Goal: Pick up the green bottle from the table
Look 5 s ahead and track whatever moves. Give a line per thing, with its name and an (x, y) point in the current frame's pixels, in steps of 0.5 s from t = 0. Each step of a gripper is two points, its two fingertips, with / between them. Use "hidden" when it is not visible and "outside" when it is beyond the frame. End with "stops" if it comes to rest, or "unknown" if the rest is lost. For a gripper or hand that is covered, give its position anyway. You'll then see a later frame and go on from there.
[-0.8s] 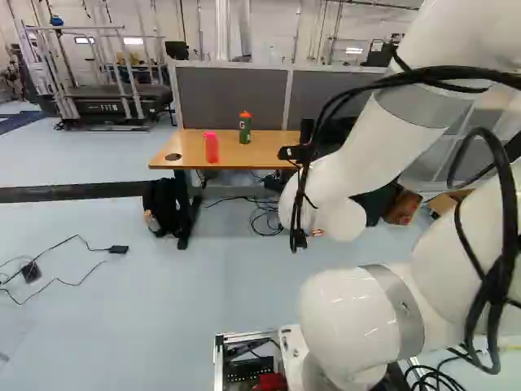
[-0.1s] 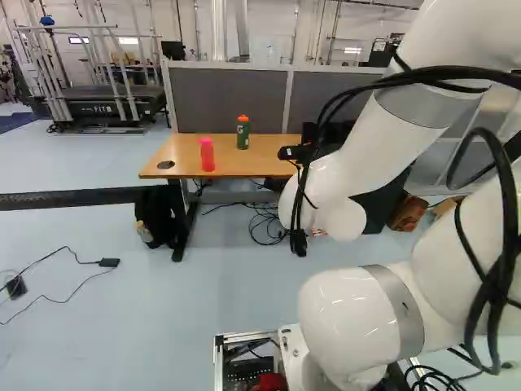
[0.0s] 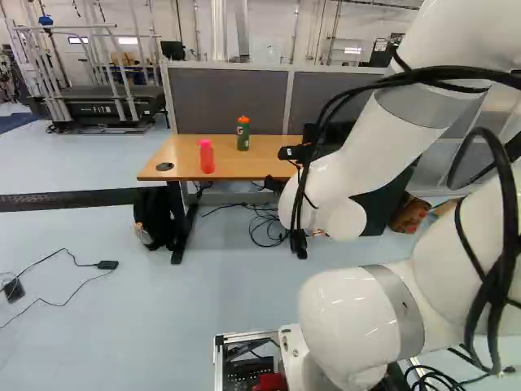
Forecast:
green bottle with orange cap: (243, 134) (242, 139) (241, 145) (240, 152) (244, 158) (262, 160) stops
robot's right gripper: (270, 177)/(305, 175) (270, 177)/(305, 175) (270, 177)/(305, 175) (270, 177)/(305, 175) (270, 177)/(305, 175) (270, 177)/(305, 175) (270, 177)/(305, 175) (265, 172)/(299, 170) (258, 166)/(290, 164) (252, 164)/(283, 162) (248, 163)/(277, 160)

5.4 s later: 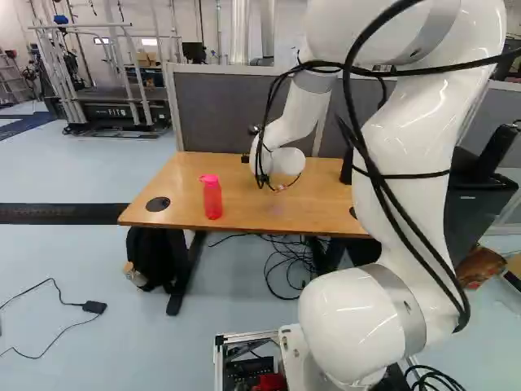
green bottle with orange cap: (263, 160) (263, 160) (262, 158) (262, 153) (263, 146) (263, 140) (265, 144) (267, 148) (272, 157) (278, 170) (285, 183)
robot's right gripper: (246, 159)/(274, 156) (249, 157)/(269, 155) (258, 154)/(259, 154) (259, 147)/(259, 147) (260, 142)/(261, 142) (261, 137)/(262, 136) (263, 139)/(264, 139) (264, 141)/(265, 141) (270, 149)/(271, 149) (279, 163)/(280, 163) (284, 173)/(285, 173)

